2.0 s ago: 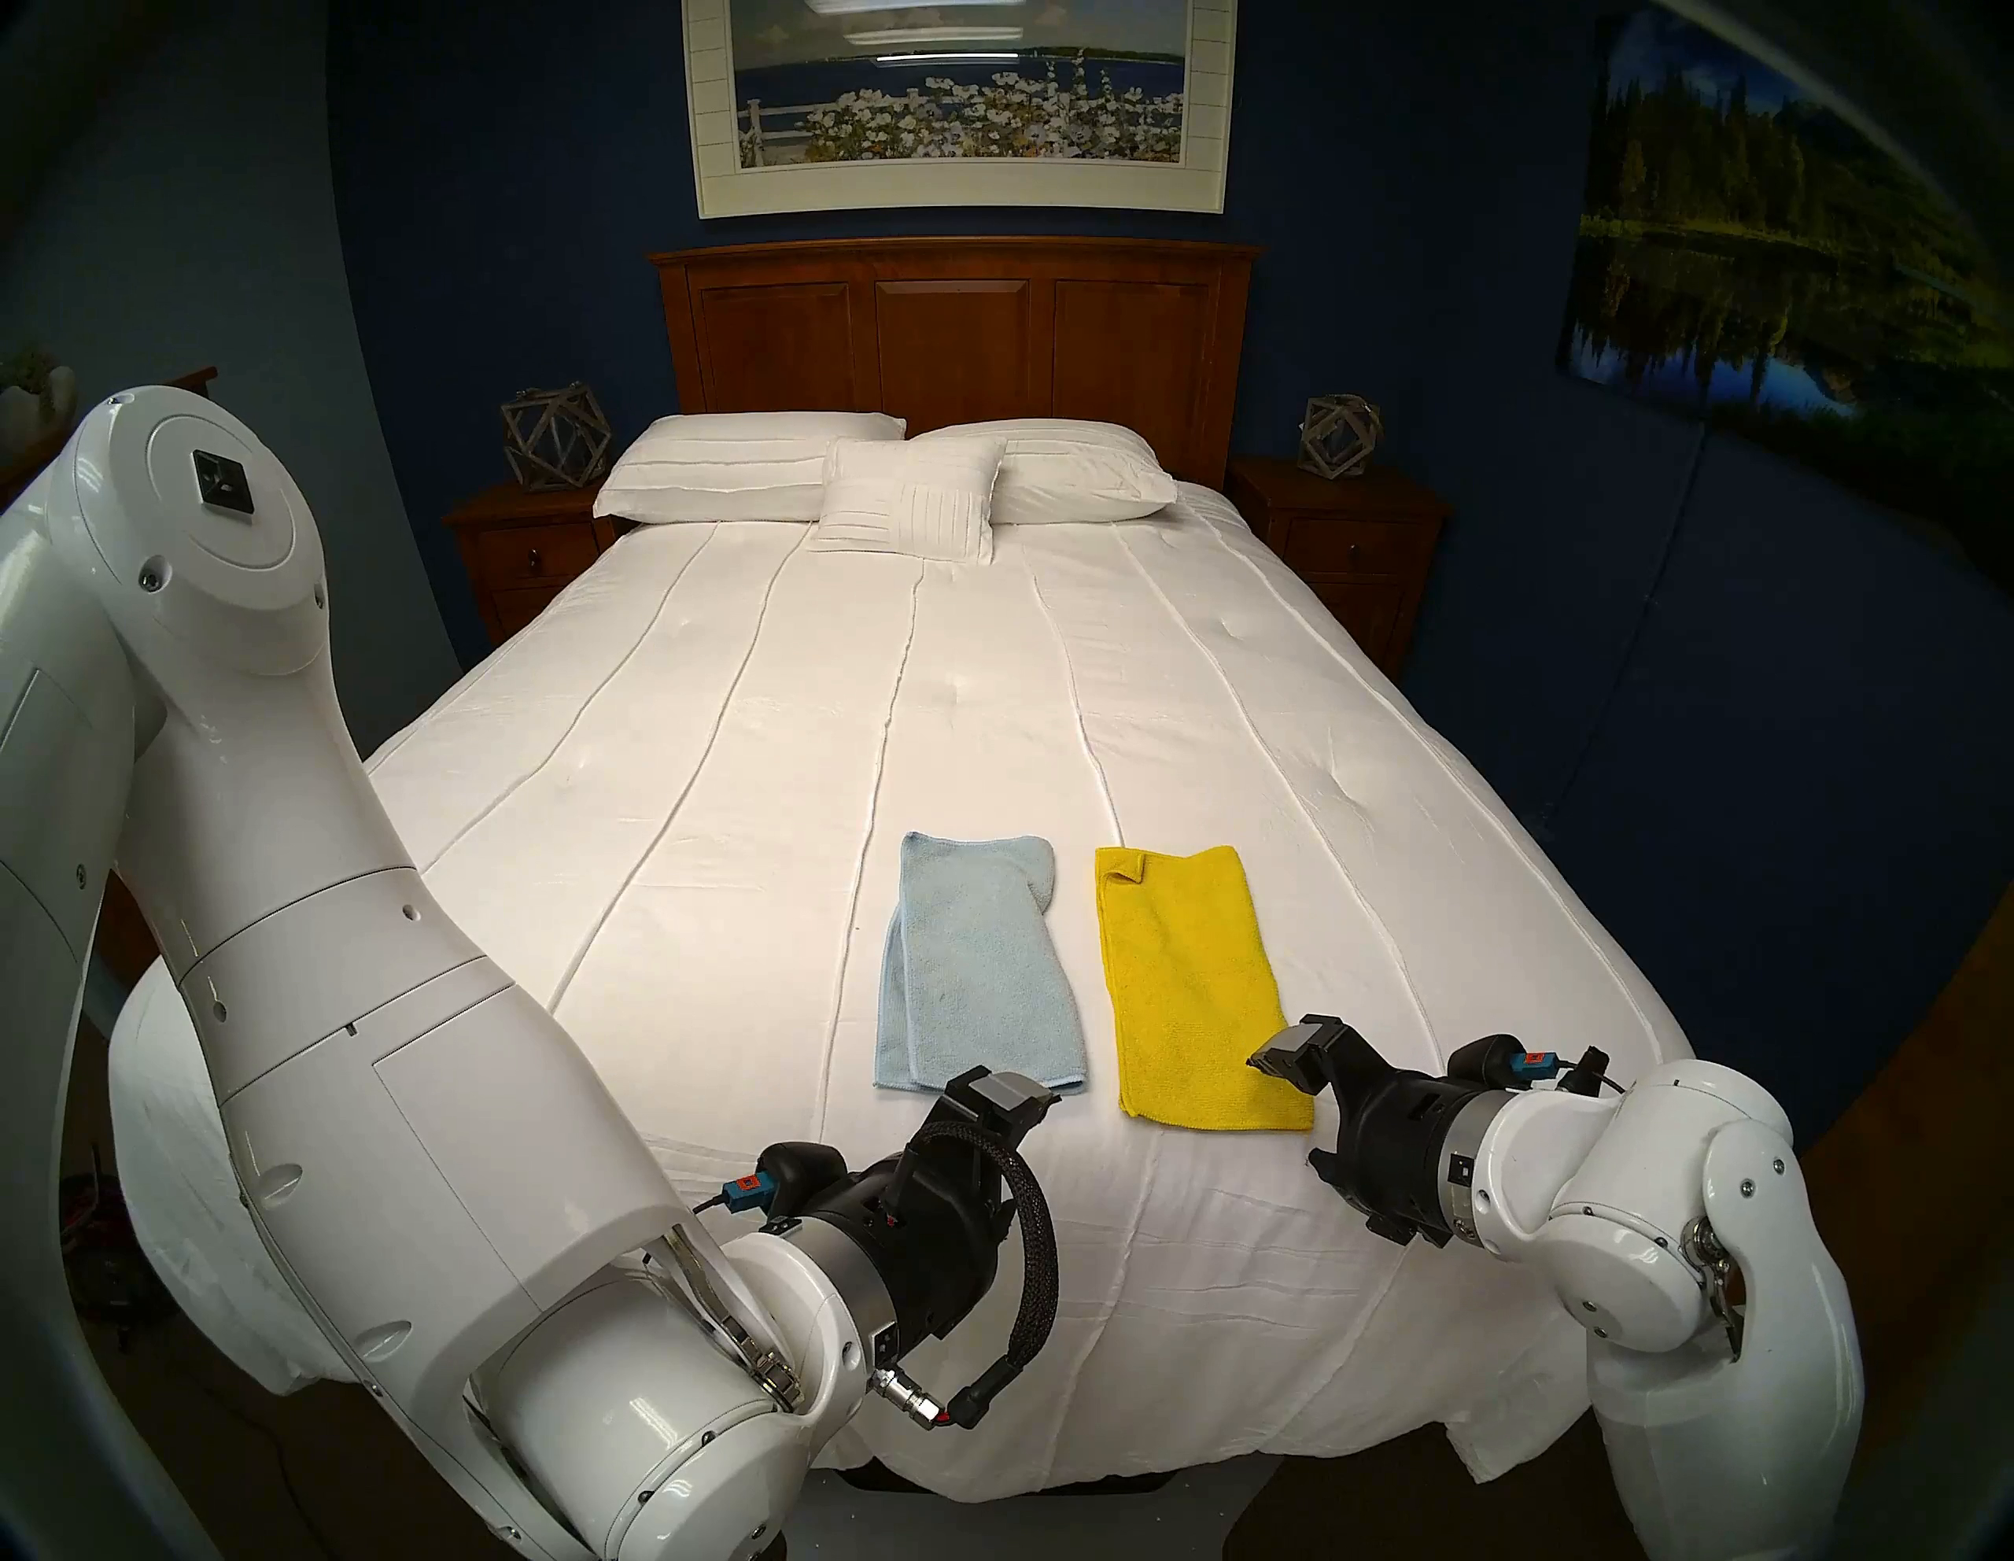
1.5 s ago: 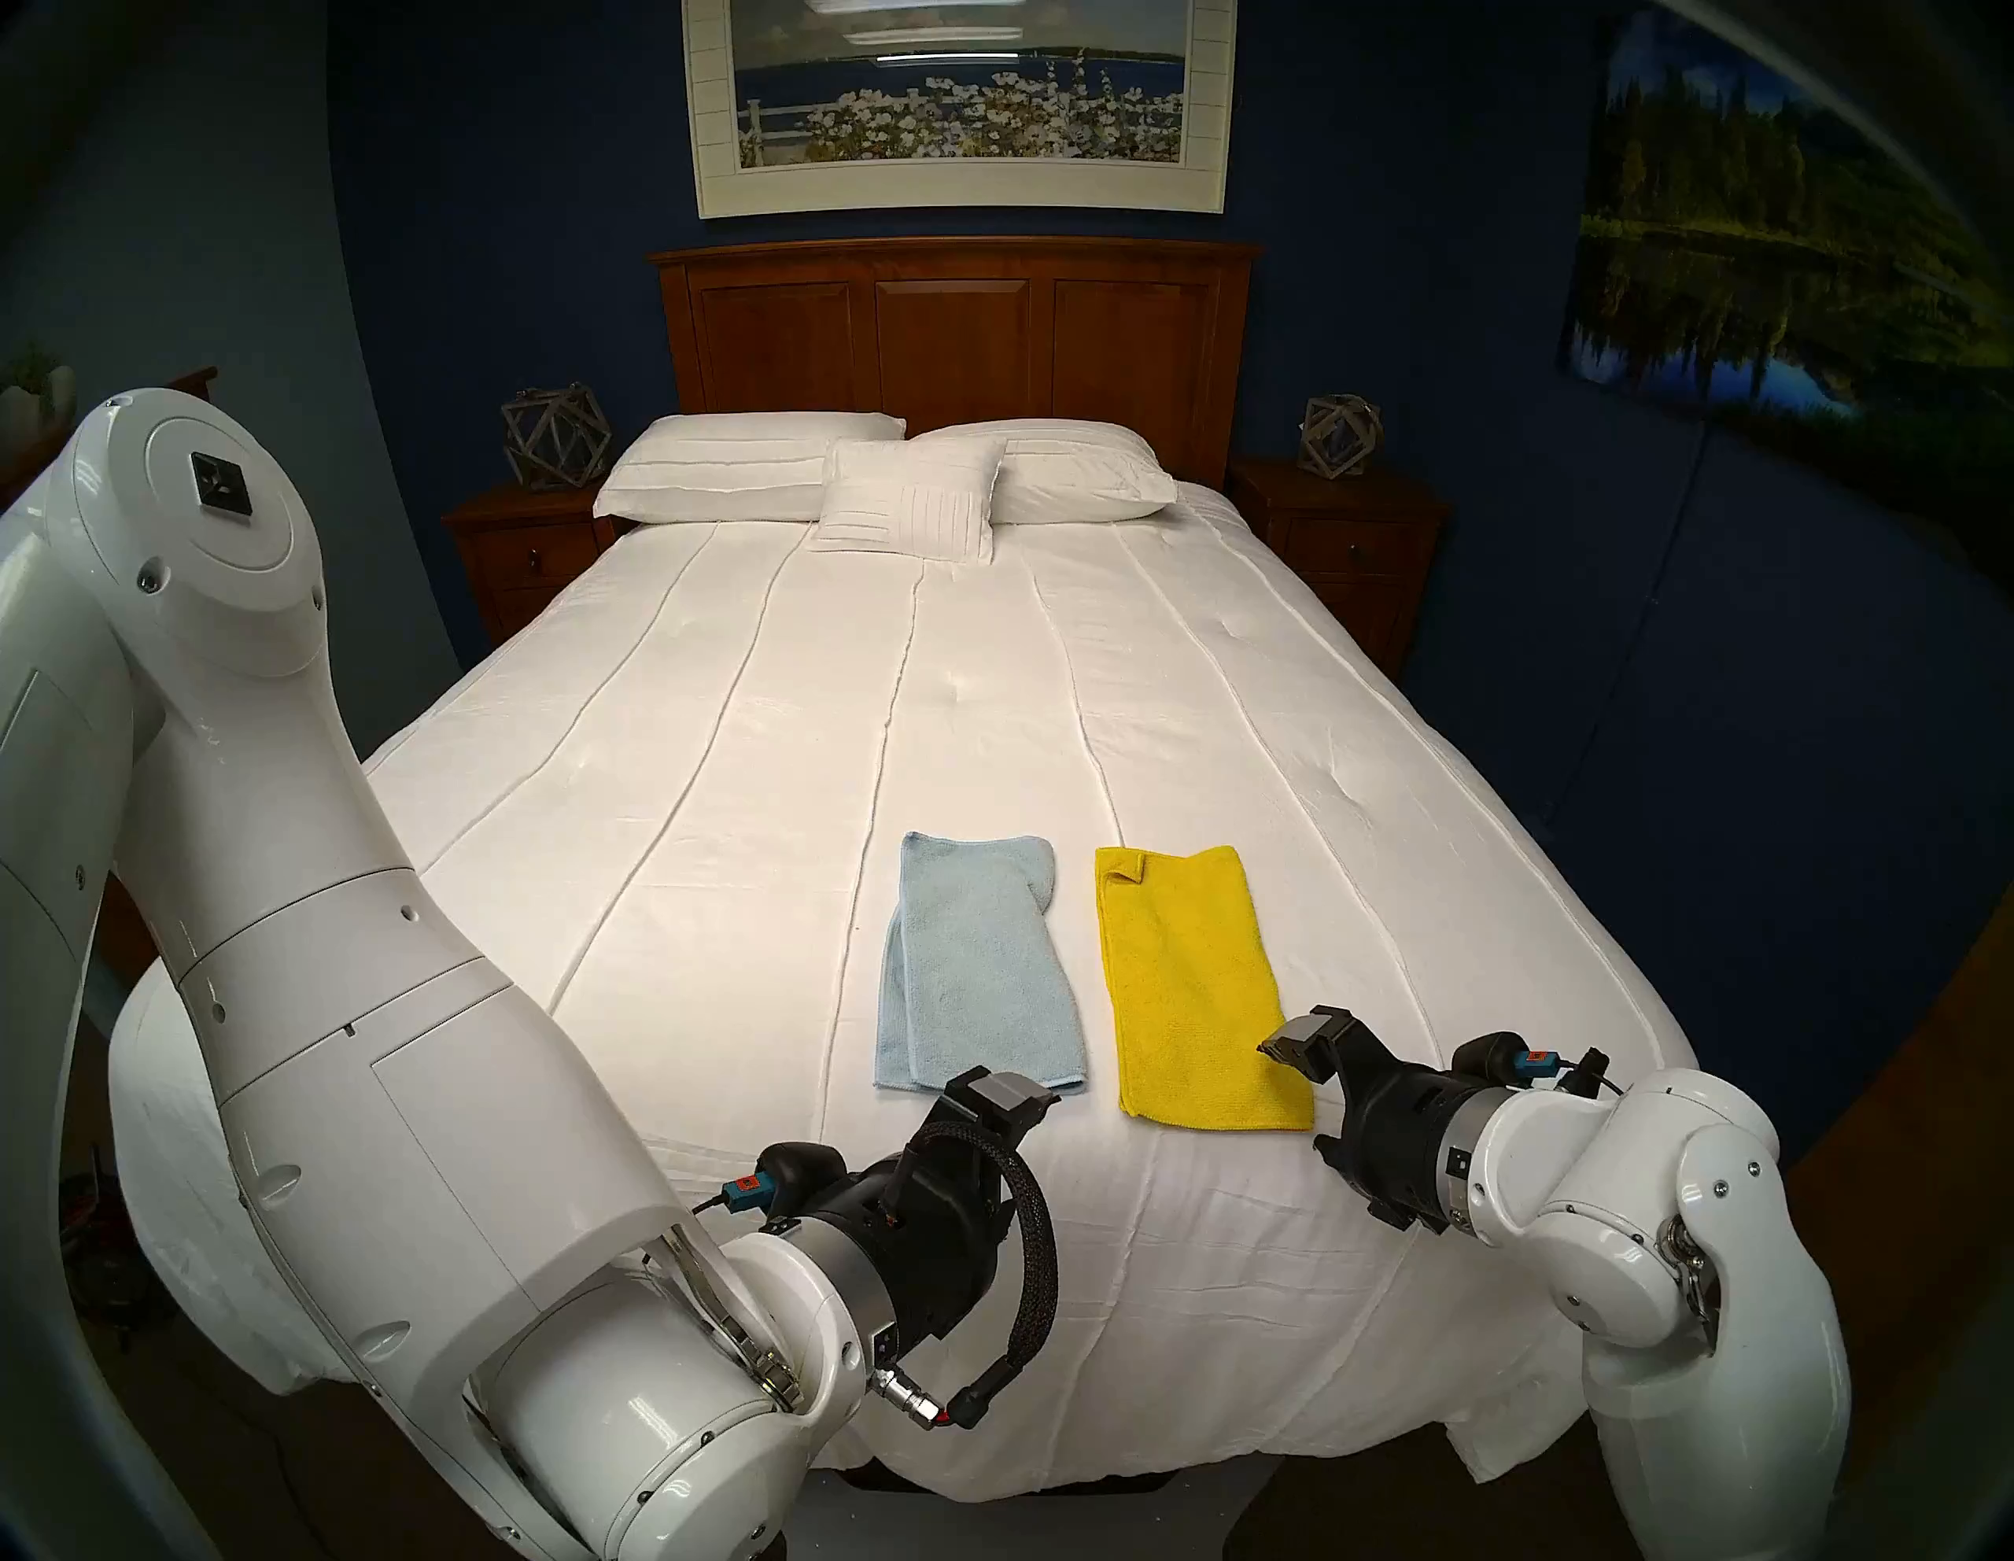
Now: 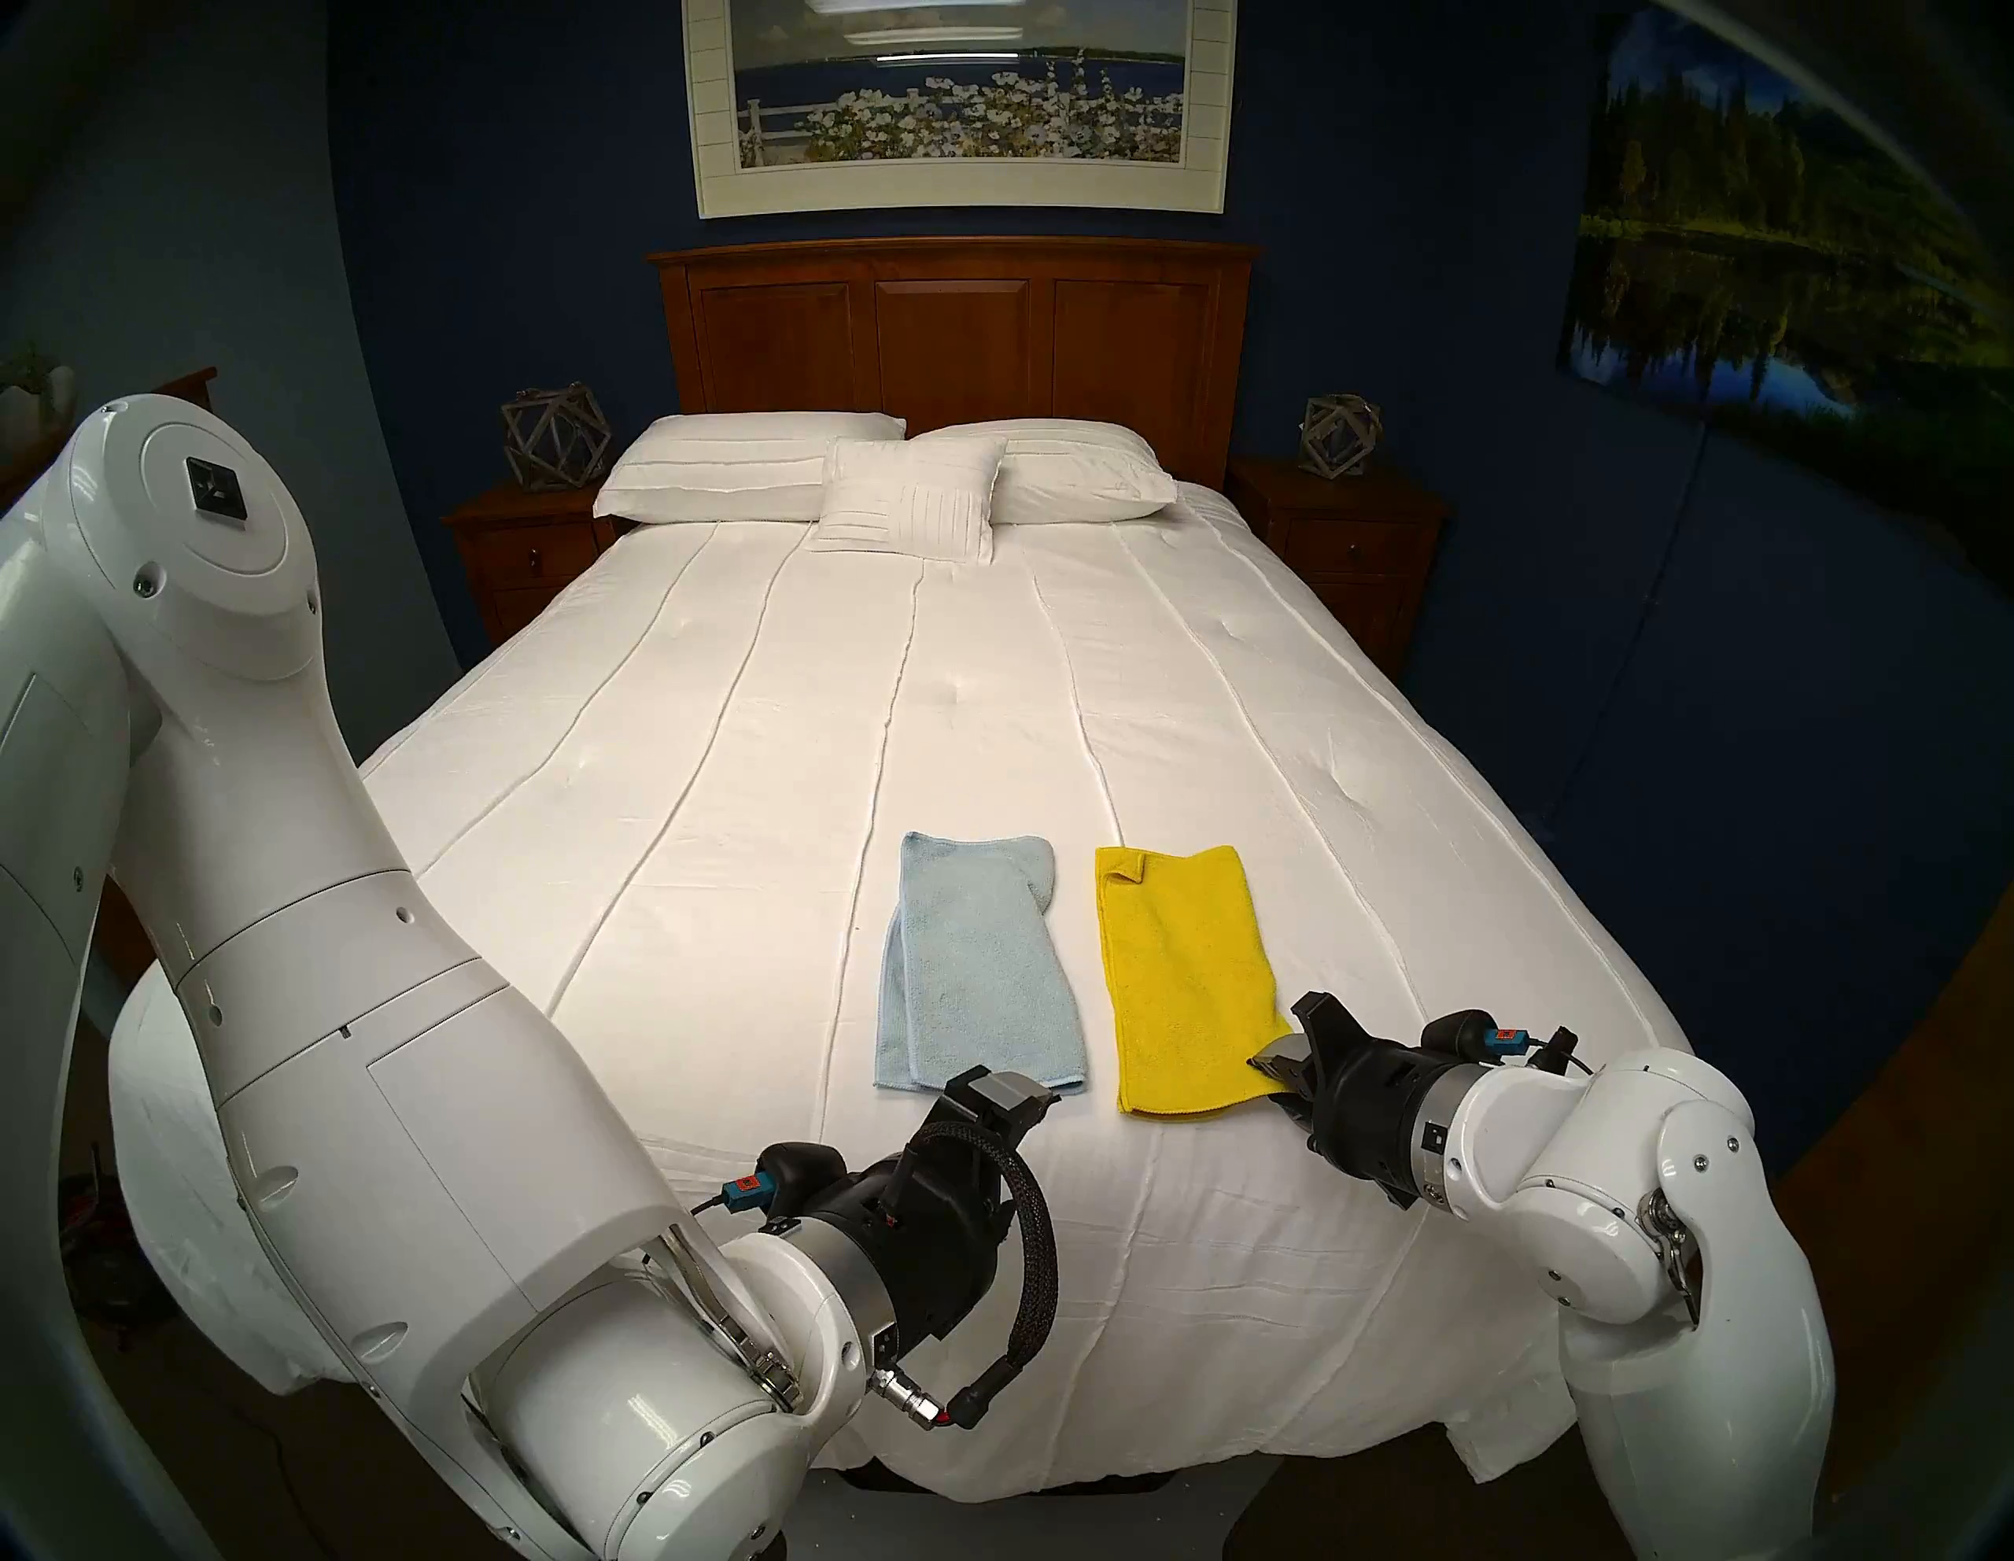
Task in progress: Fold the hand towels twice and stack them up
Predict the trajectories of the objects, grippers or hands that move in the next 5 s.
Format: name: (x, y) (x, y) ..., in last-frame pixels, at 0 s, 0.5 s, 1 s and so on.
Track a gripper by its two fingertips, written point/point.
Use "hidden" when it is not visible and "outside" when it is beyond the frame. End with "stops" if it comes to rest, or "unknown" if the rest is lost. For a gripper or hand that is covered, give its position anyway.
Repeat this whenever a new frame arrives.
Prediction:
yellow hand towel: (1193, 979) (1202, 996) (1214, 1031) (1214, 1019) (1207, 981) (1211, 969) (1207, 960) (1203, 951) stops
robot's right gripper: (1274, 1105)/(1234, 1028) (1275, 1086)/(1269, 1076) (1291, 1152)/(1289, 1148) (1286, 1093)/(1284, 1090) (1277, 1002)/(1275, 999) (1272, 953)/(1270, 950) (1251, 925)/(1248, 920) (1233, 913)/(1227, 902) (1230, 913)/(1214, 886) (1253, 884)/(1211, 805) (1299, 849)/(1263, 760)

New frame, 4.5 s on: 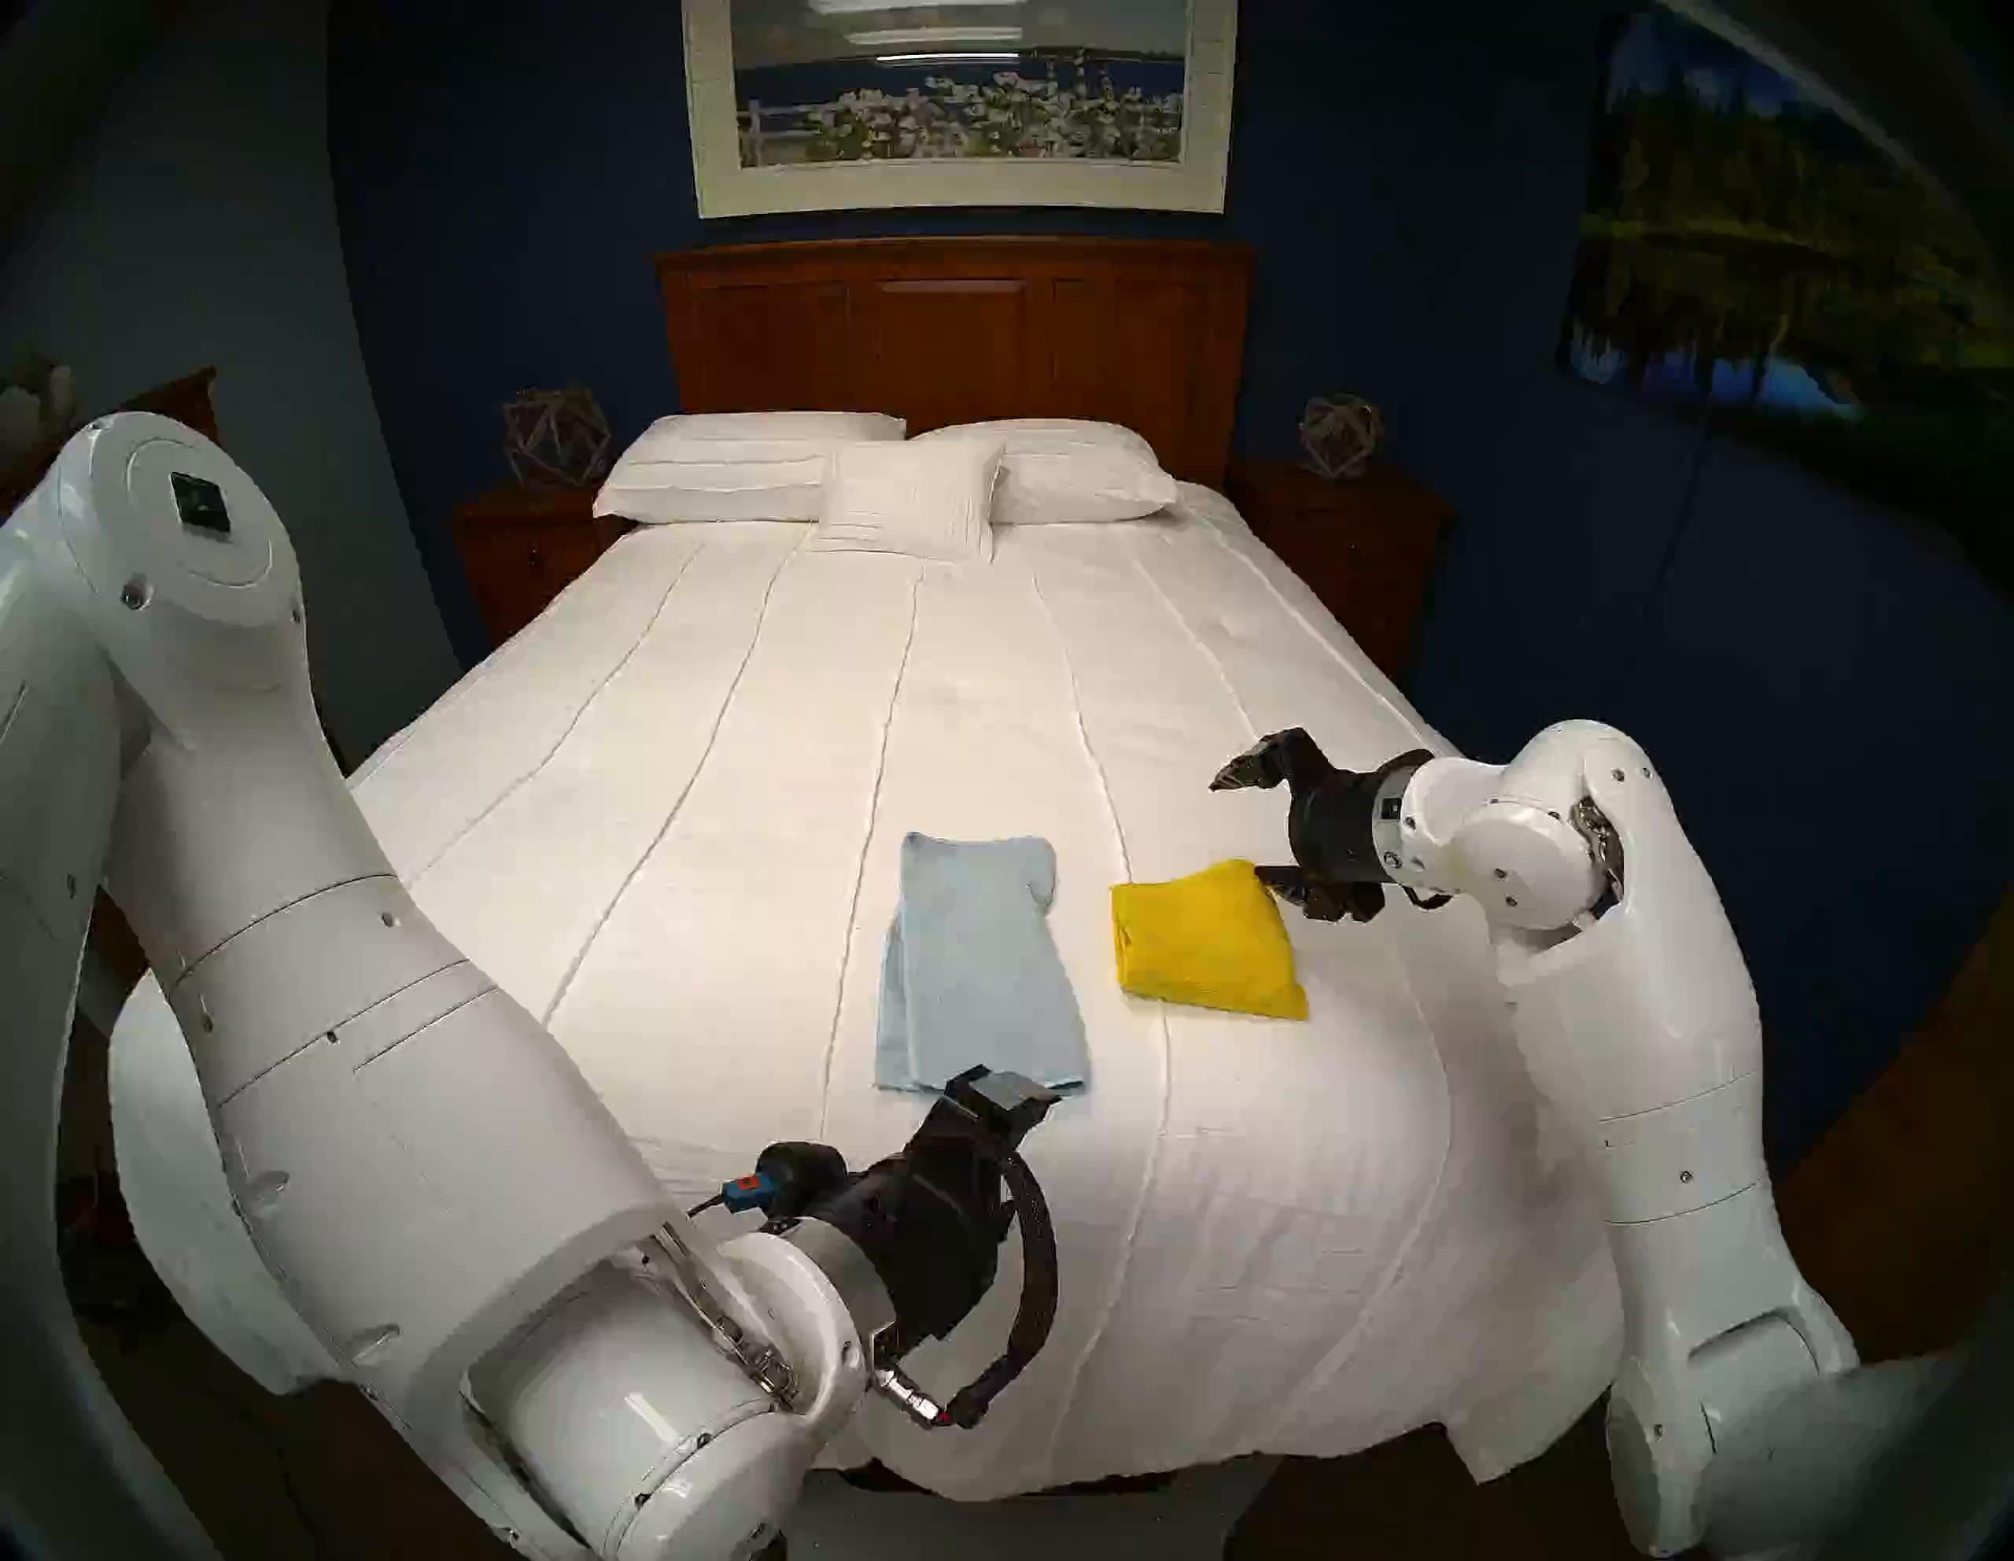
light blue hand towel: (976, 966) (976, 966) (976, 966) (976, 966) (976, 966) (976, 961) (976, 957) (986, 978) (999, 1006) (1006, 1005) (1005, 983)
robot's left gripper: (1010, 1206)/(1045, 1098) (1020, 1193)/(1055, 1085) (1030, 1238)/(1052, 1122) (1015, 1197)/(1042, 1089) (1003, 1179)/(1035, 1071) (997, 1101)/(1030, 999) (994, 1071)/(1025, 971) (1009, 1070)/(1023, 1021) (1043, 1108)/(1045, 1104) (1053, 1134)/(1054, 1130) (1031, 1018)/(1033, 1015)
robot's right gripper: (1253, 878)/(1212, 798) (1303, 853)/(1266, 763) (1320, 919)/(1279, 826) (1329, 954)/(1289, 861) stops

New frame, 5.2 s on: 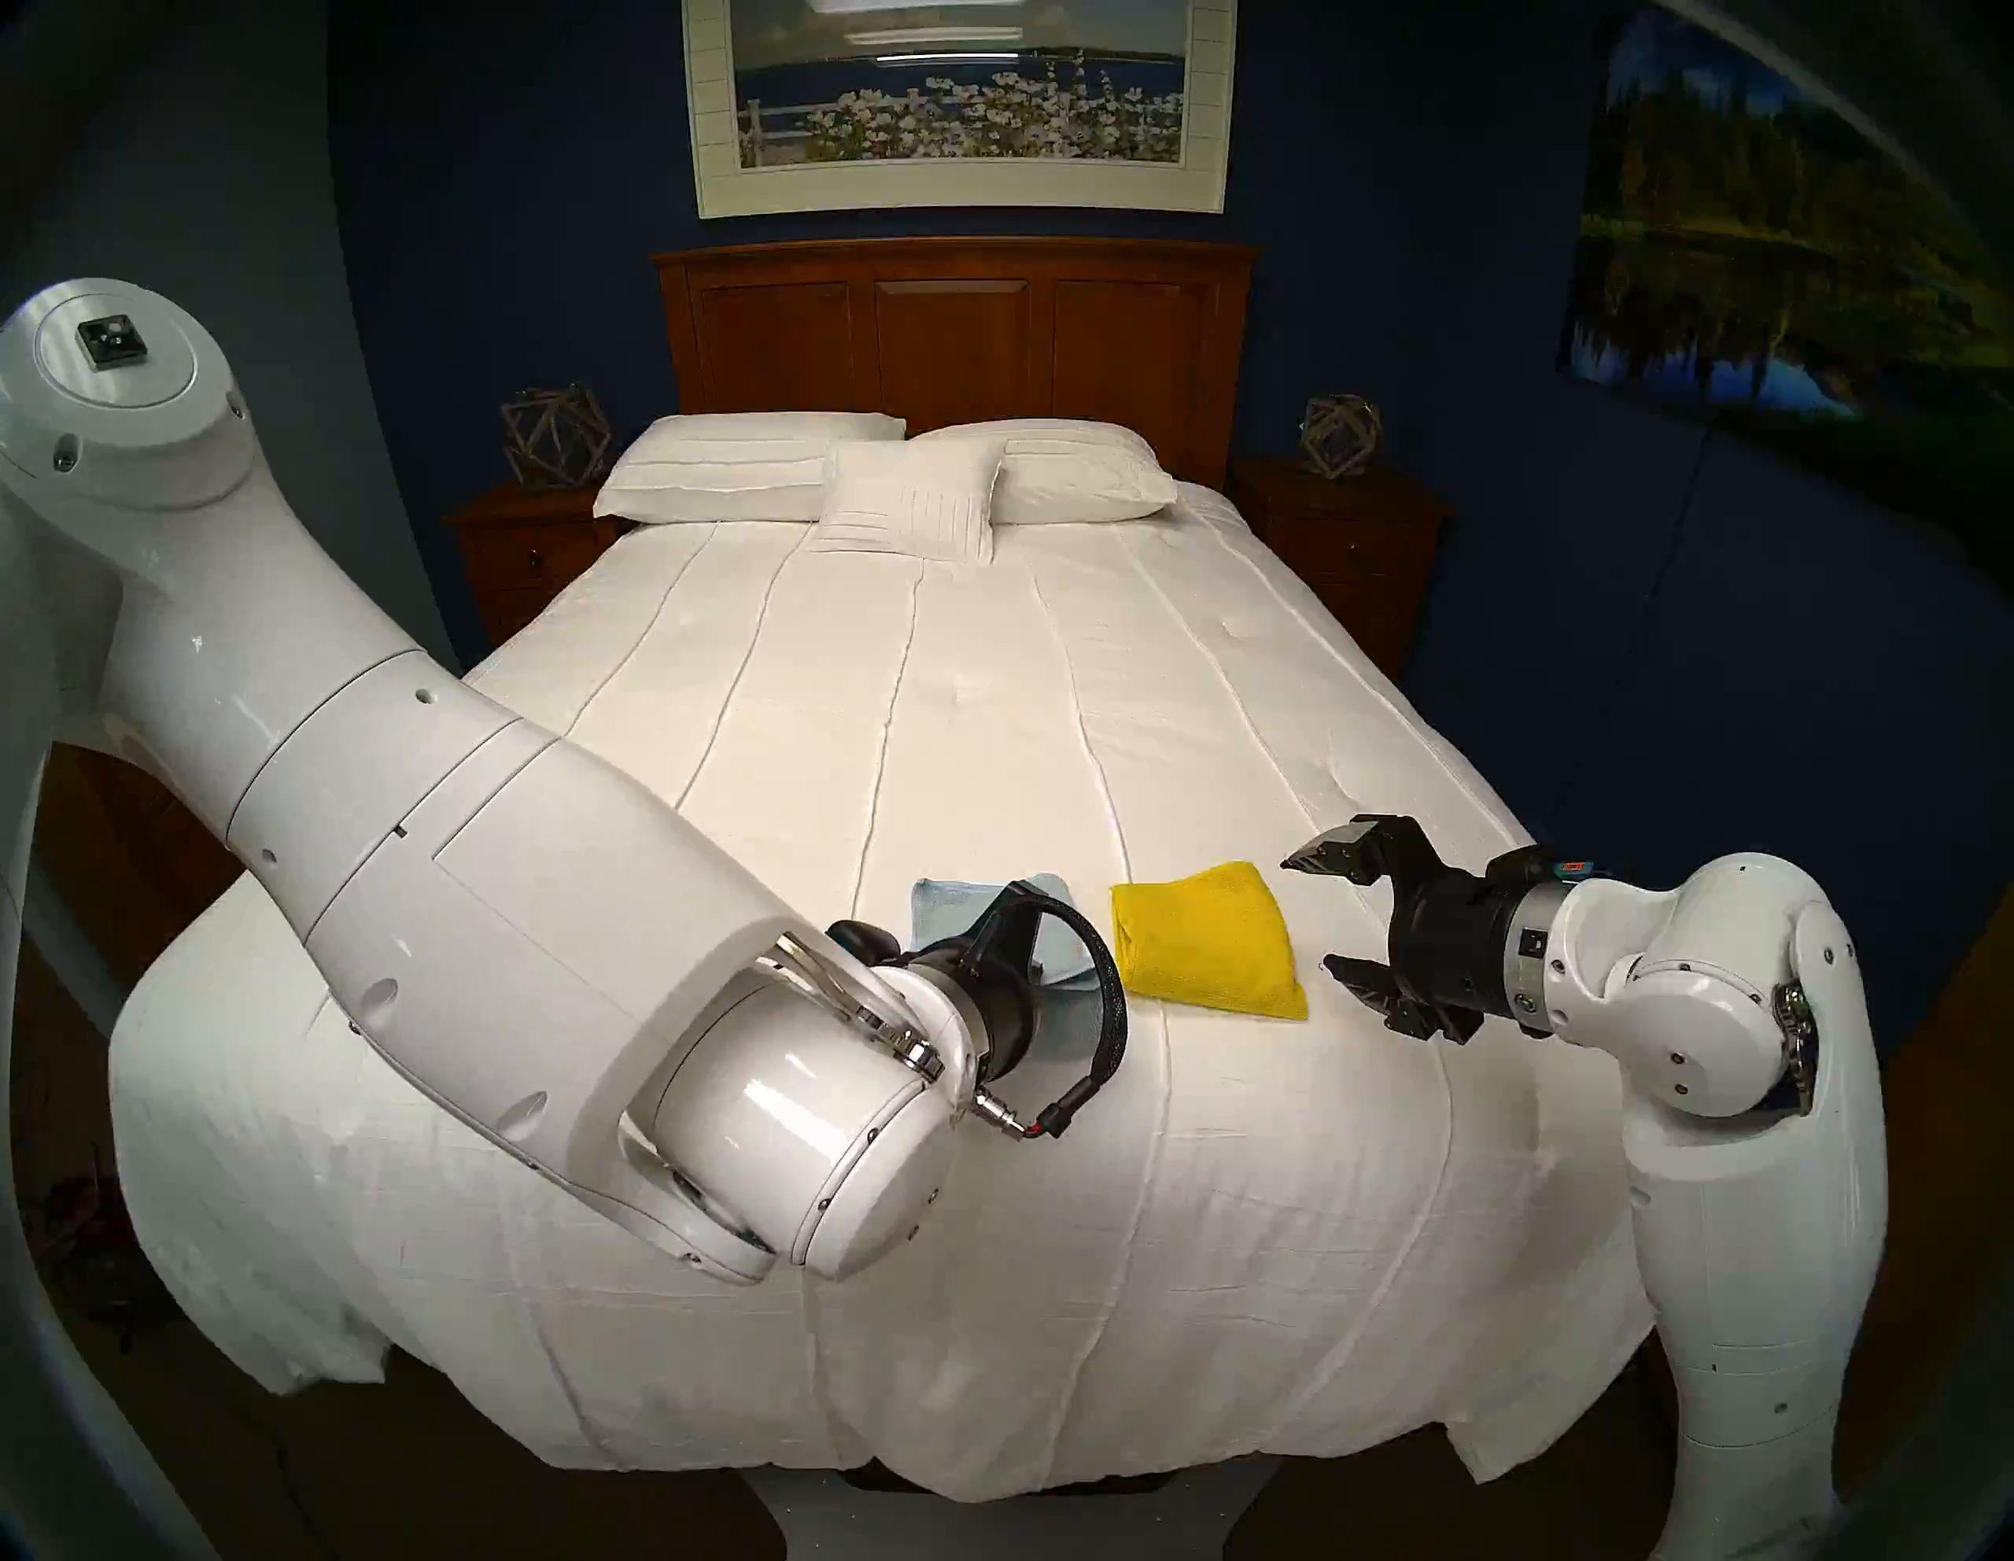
robot's left gripper: (1026, 977)/(1028, 974) (1026, 924)/(1028, 921) (1036, 884)/(1038, 881) (1036, 914)/(1038, 911) (1023, 907)/(1027, 903) (995, 939)/(1045, 864) (987, 924)/(1034, 845) (995, 933)/(1041, 845) (1037, 1035)/(1085, 932) (975, 1057)/(1024, 953) (989, 1063)/(1030, 956)
robot's right gripper: (1322, 958)/(1284, 864) (1322, 958)/(1284, 864) (1322, 958)/(1284, 864) (1322, 958)/(1284, 864) (1322, 958)/(1284, 864) (1322, 958)/(1284, 864) (1322, 958)/(1285, 864) (1322, 958)/(1285, 864) (1316, 960)/(1278, 865) (1301, 1015)/(1263, 915) (1278, 1037)/(1245, 933)

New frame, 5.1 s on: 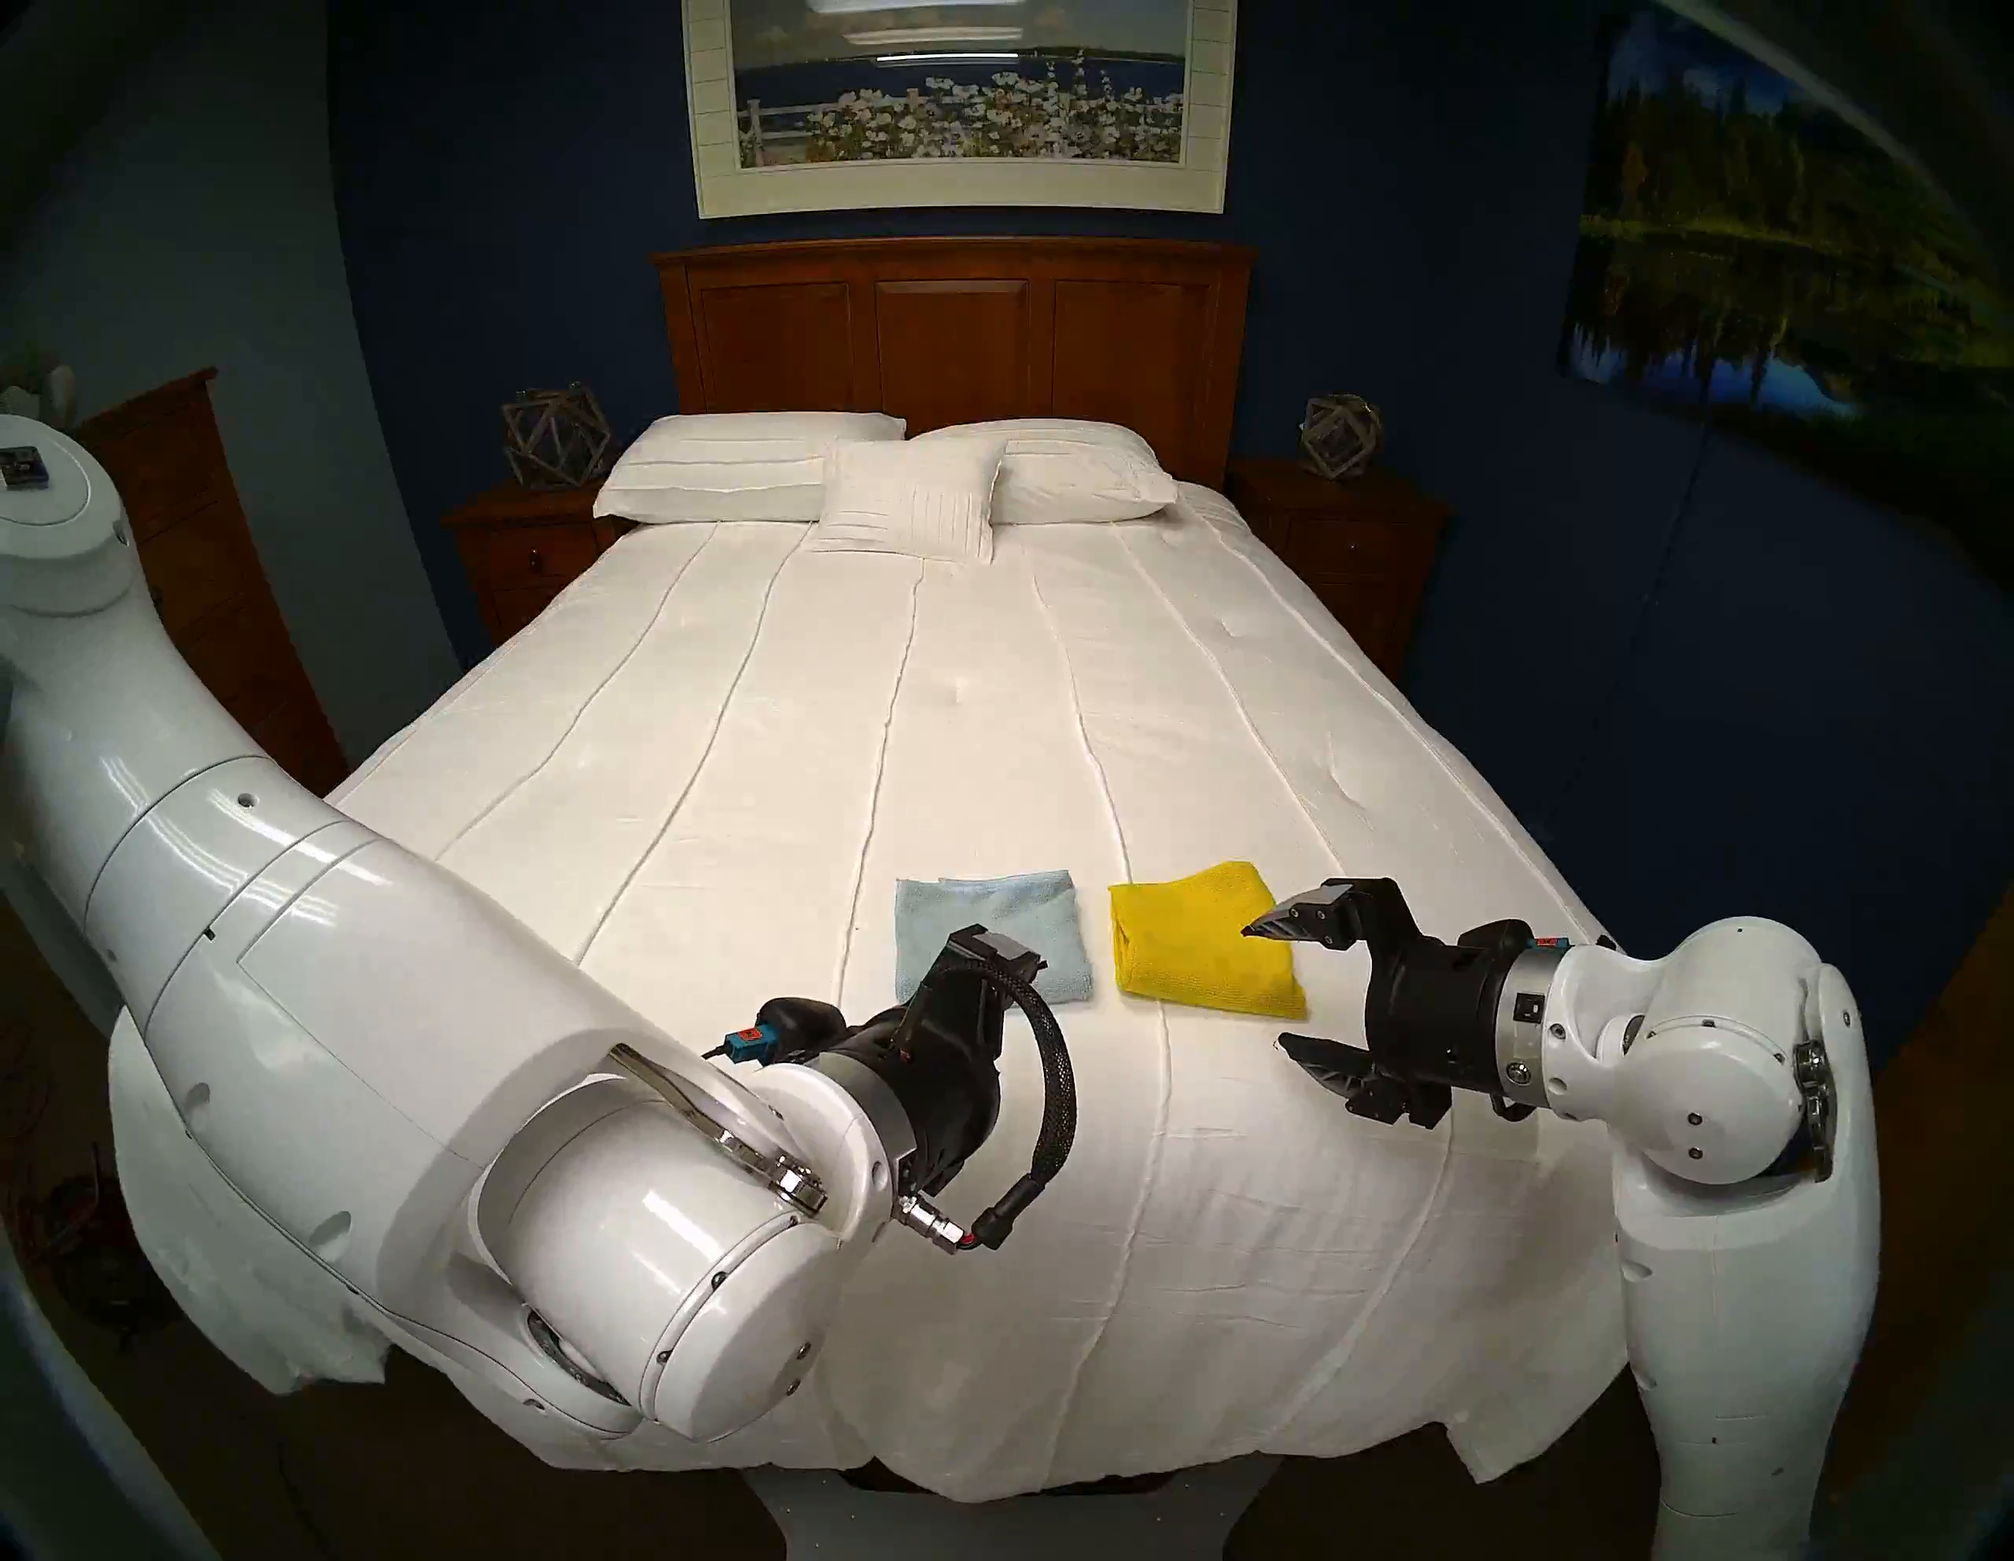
light blue hand towel: (991, 941) (991, 941) (991, 941) (991, 941) (991, 941) (991, 940) (989, 937) (1001, 928) (1056, 868) (1133, 817) (1166, 781)
robot's left gripper: (992, 1074)/(1031, 965) (1006, 1057)/(1033, 951) (1014, 1067)/(1040, 963) (1013, 1029)/(1038, 930) (1013, 1000)/(1039, 905) (1011, 1000)/(1036, 911) (1000, 976)/(1017, 915) (1018, 946)/(1022, 933) (1074, 854)/(1077, 845) (1150, 776)/(1153, 767) (1180, 728)/(1185, 720)
robot's right gripper: (1277, 1036)/(1245, 932) (1276, 1036)/(1245, 932) (1274, 1034)/(1243, 930) (1272, 1033)/(1242, 929) (1272, 1033)/(1242, 929) (1271, 1032)/(1242, 928) (1271, 1032)/(1242, 928) (1305, 1023)/(1277, 918) (1337, 1024)/(1308, 919) (1379, 1004)/(1352, 899) (1390, 1008)/(1364, 902)

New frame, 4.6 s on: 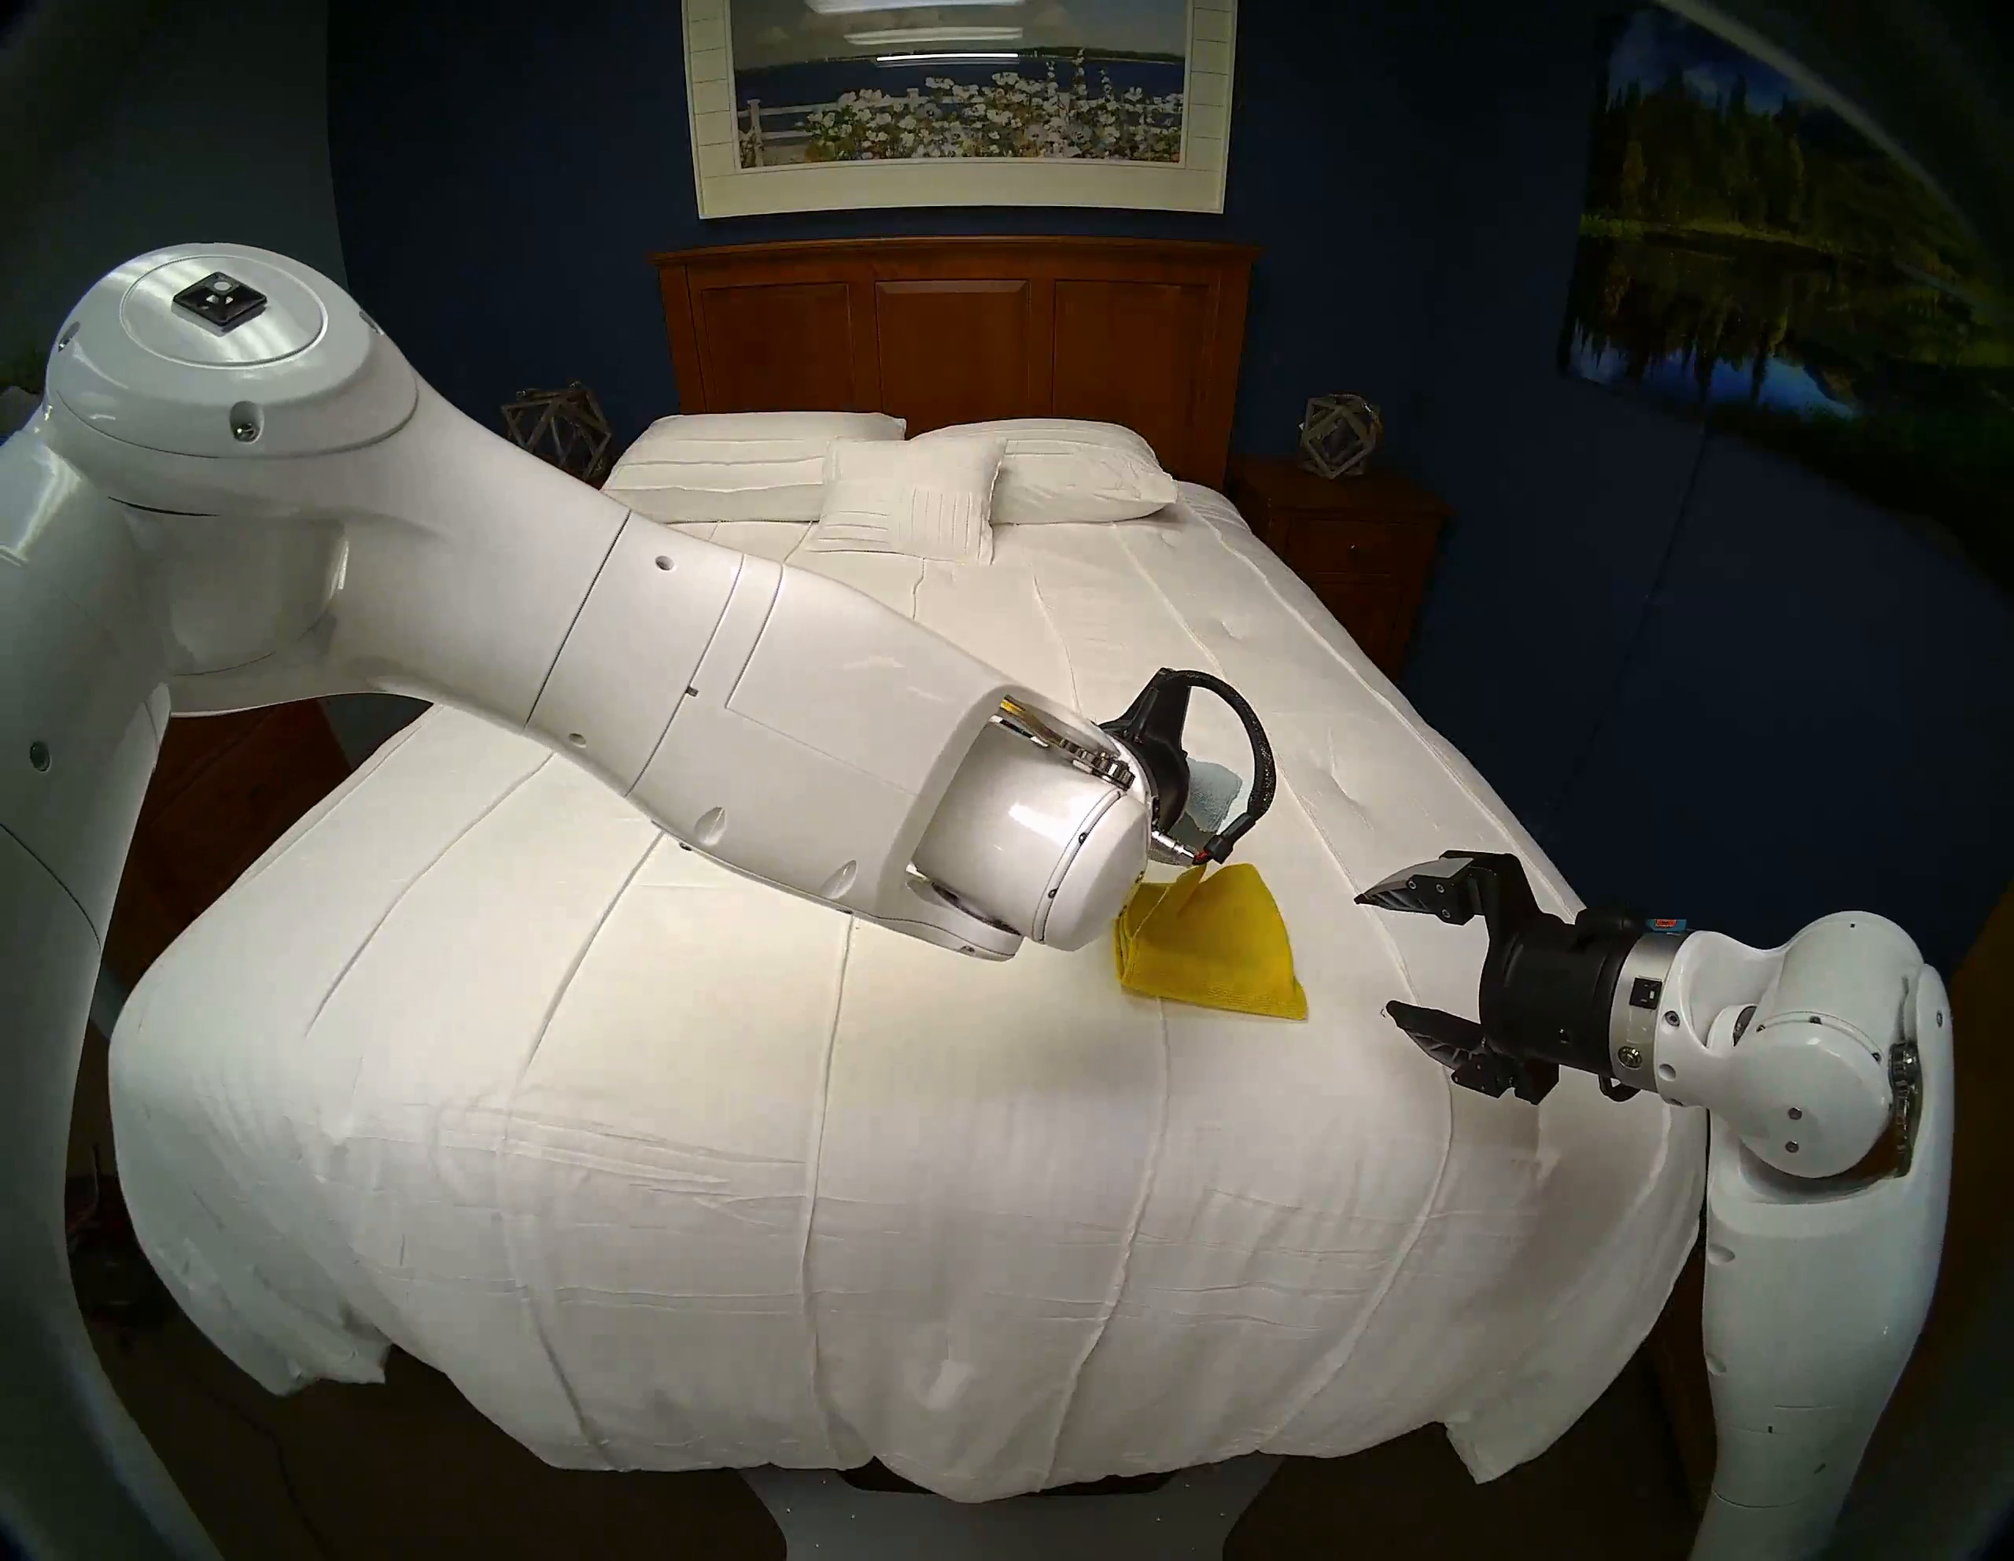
light blue hand towel: (1149, 809) (1171, 774) (1183, 752) (1177, 743) (1180, 768) (1193, 814) (1210, 858) (1217, 895) (1214, 918) (1208, 938) (1212, 957)
robot's left gripper: (1164, 771)/(1168, 763) (1187, 723)/(1192, 715) (1205, 697)/(1210, 690) (1199, 689)/(1203, 683) (1198, 716)/(1203, 709) (1209, 764)/(1214, 758) (1239, 817)/(1244, 811) (1242, 862)/(1248, 856) (1242, 902)/(1247, 895) (1228, 942)/(1233, 935) (1236, 970)/(1242, 961)
robot's right gripper: (1384, 1004)/(1357, 899) (1391, 1009)/(1364, 904) (1404, 1010)/(1379, 904) (1411, 1012)/(1387, 906) (1414, 1013)/(1390, 907) (1420, 1014)/(1398, 907) (1423, 1012)/(1403, 907) (1417, 1018)/(1396, 913) (1415, 1025)/(1392, 921) stops

